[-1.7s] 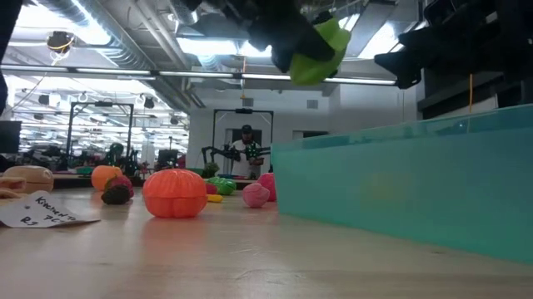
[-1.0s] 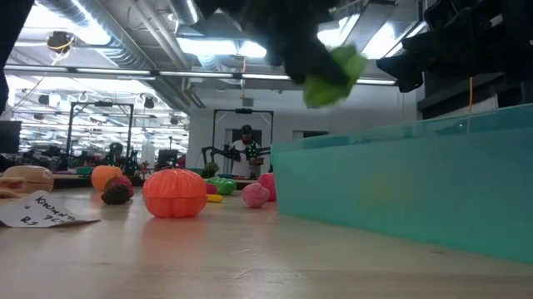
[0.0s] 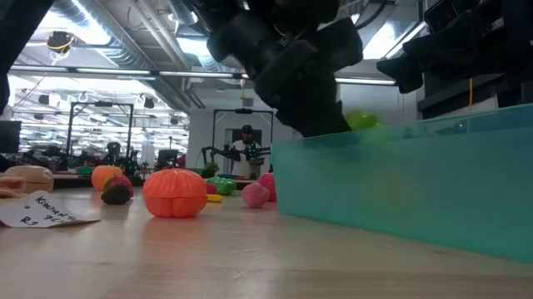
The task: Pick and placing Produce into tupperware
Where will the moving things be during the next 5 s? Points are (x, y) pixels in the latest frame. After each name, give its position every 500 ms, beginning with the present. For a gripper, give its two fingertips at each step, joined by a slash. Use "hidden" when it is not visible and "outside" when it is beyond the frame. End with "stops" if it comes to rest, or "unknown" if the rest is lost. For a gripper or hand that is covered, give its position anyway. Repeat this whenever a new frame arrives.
light green toy fruit: (356, 137) (355, 159) (354, 182) (353, 199) stops
robot's left gripper: (361, 162)/(361, 160) (360, 160)/(359, 157) (338, 65)/(332, 50) (263, 22)/(249, 1) (214, 60)/(205, 48) (205, 90)/(201, 83) (205, 92)/(202, 86) (214, 79)/(214, 74) (215, 111)/(216, 111) (221, 133)/(216, 139) (221, 150)/(209, 157)
robot's right gripper: (403, 48)/(377, 66) (403, 49)/(377, 67) (403, 49)/(377, 67) (403, 46)/(377, 67) (390, 54)/(371, 71) (378, 45)/(366, 61) (378, 45)/(366, 62) (378, 46)/(366, 61) (378, 49)/(366, 62) (378, 53)/(366, 66) (378, 56)/(366, 68)

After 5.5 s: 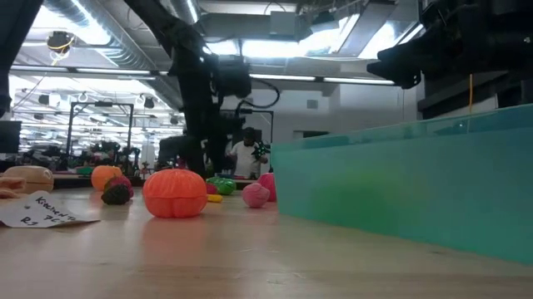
green toy pea pod: (220, 186) (220, 186) (220, 186) (220, 186) (221, 186) (222, 186) (226, 171) (253, 100) (277, 62) (282, 55) (281, 55)
robot's left gripper: (218, 175)/(203, 183) (222, 185)/(206, 194) (222, 185)/(206, 194) (223, 187)/(208, 194) (218, 190)/(211, 194) (216, 190)/(211, 193) (221, 175)/(216, 178) (253, 113)/(249, 112) (283, 73)/(282, 72) (287, 69)/(287, 67) (287, 68)/(287, 66)
robot's right gripper: (377, 56)/(366, 68) (377, 57)/(366, 68) (377, 57)/(366, 68) (377, 57)/(366, 68) (377, 57)/(366, 68) (377, 57)/(366, 68) (377, 57)/(366, 68) (376, 57)/(365, 69) (354, 51)/(348, 61) (316, 49)/(317, 59) (273, 50)/(277, 58)

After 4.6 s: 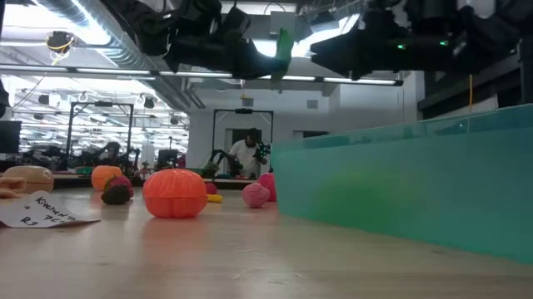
green toy pea pod: (281, 55) (281, 55) (281, 55) (281, 55) (283, 55) (294, 54) (325, 51) (364, 64) (411, 91) hidden hidden
robot's left gripper: (286, 69)/(286, 67) (287, 69)/(287, 66) (287, 69)/(286, 67) (287, 70)/(286, 67) (280, 70)/(280, 66) (257, 63)/(255, 59) (227, 61)/(223, 56) (199, 53)/(192, 46) (197, 59)/(188, 52) stops
robot's right gripper: (308, 48)/(308, 59) (268, 50)/(272, 58) (268, 52)/(271, 57) (268, 53)/(271, 57) (270, 57)/(272, 61) (280, 58)/(282, 61) (314, 50)/(312, 56) (350, 68)/(347, 78) (402, 97)/(399, 106) (476, 136)/(470, 147) (522, 191)/(509, 198)

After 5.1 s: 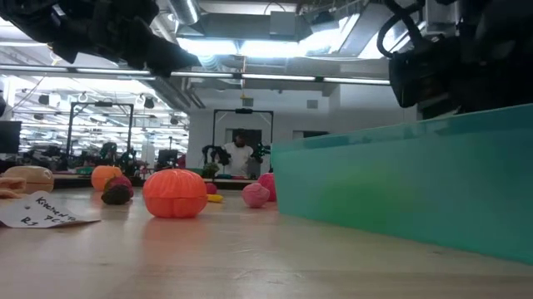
robot's left gripper: (196, 62)/(188, 55) (195, 64)/(187, 57) (196, 64)/(187, 57) (196, 65)/(188, 58) (191, 94)/(191, 89) (162, 104)/(163, 100) (154, 110)/(154, 106) (154, 142)/(149, 145) (155, 165)/(144, 171) (168, 161)/(157, 167) (170, 170)/(157, 174)
robot's right gripper: (518, 193)/(504, 201) (482, 155)/(466, 169) (373, 98)/(370, 104) (311, 80)/(315, 88) (288, 81)/(290, 87) (290, 94)/(293, 99) (291, 99)/(294, 103) (291, 100)/(294, 104) (292, 100)/(295, 104) stops

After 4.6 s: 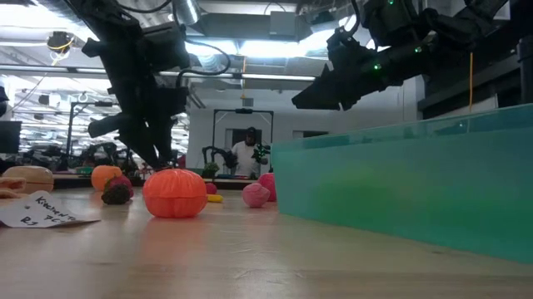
dark toy cherry: hidden hidden hidden hidden hidden (202, 103) (220, 83) (249, 64) (294, 55) (317, 49) (331, 45)
robot's left gripper: (168, 163)/(157, 169) (167, 174)/(155, 178) (157, 191)/(149, 194) (150, 195)/(150, 195) (176, 172)/(176, 172) (218, 80)/(218, 80) (235, 66)/(235, 66) (257, 45)/(257, 45) (322, 16)/(322, 16) (347, 17)/(347, 17) (354, 33)/(354, 33)
robot's right gripper: (292, 102)/(295, 106) (293, 105)/(296, 108) (293, 105)/(296, 109) (293, 106)/(296, 109) (292, 98)/(295, 102) (319, 77)/(319, 82) (360, 63)/(357, 70) (381, 60)/(372, 68) (387, 56)/(375, 65) (393, 56)/(380, 67) (394, 59)/(380, 69)

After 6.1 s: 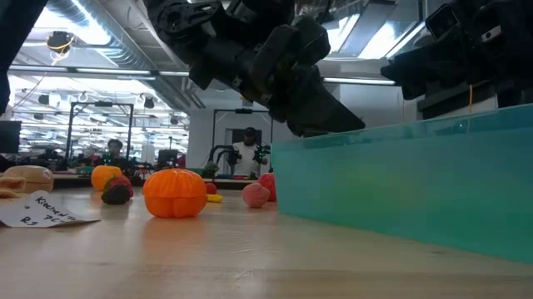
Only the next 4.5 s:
robot's left gripper: (362, 129)/(362, 129) (363, 128)/(363, 125) (371, 72)/(372, 63) (347, 46)/(346, 40) (301, 58)/(300, 55) (224, 44)/(223, 44) (212, 48)/(211, 47) (216, 60)/(214, 56) (215, 70)/(213, 66) (215, 69)/(213, 66)
robot's right gripper: (394, 62)/(381, 72) (394, 62)/(381, 72) (395, 63)/(381, 73) (395, 63)/(381, 74) (394, 59)/(380, 70) (389, 60)/(377, 71) (362, 53)/(357, 64) (320, 99)/(319, 105) (304, 110)/(304, 115) (305, 122)/(304, 124)

